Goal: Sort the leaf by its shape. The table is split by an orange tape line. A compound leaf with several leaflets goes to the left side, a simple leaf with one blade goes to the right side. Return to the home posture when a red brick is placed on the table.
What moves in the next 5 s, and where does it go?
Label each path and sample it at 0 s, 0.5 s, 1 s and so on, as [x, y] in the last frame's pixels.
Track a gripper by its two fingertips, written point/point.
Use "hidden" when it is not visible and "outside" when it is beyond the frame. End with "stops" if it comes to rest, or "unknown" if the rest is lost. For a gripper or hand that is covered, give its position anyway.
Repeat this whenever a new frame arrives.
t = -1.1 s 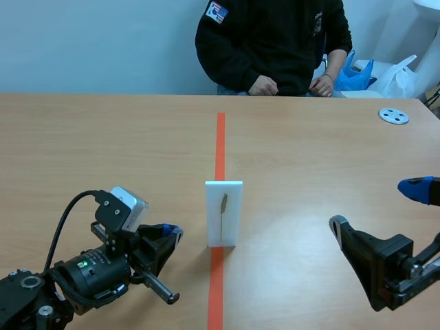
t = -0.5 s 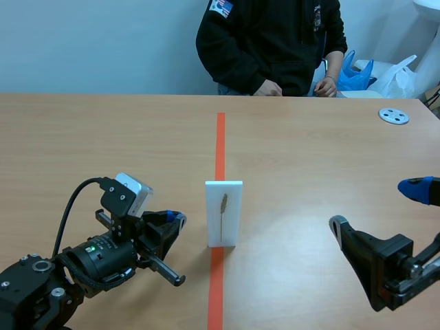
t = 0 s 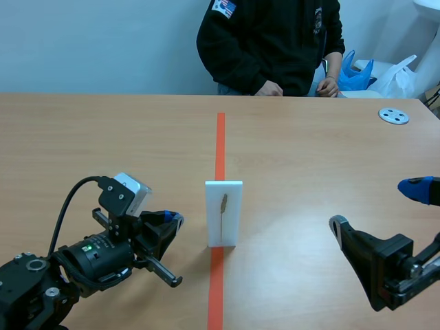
robot's left gripper: [181, 219]/[181, 219] [163, 224]/[163, 224] [115, 224]/[115, 224] [20, 162]/[20, 162] outside [14, 172]/[14, 172] [11, 159]/[73, 197] [49, 189]/[97, 234] [106, 215]/[144, 252] [167, 217]/[203, 252] [199, 206]/[234, 240]

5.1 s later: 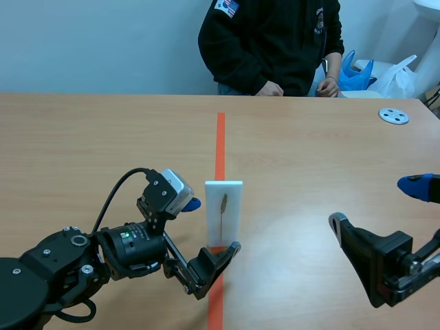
white card with leaf: [223, 213] [223, 213] [221, 210] [234, 192] [134, 104] [65, 122] [42, 145] [35, 166] [38, 171] stops
robot's left gripper: [201, 207]/[237, 242] [217, 204]/[246, 229] [223, 212]/[228, 216] [238, 199]/[238, 199] [148, 112]/[148, 112] [62, 123]/[63, 123] [40, 161]/[40, 161] [36, 169]/[43, 168] [14, 150]/[67, 147] [39, 98]/[97, 118] [72, 188]/[125, 219]

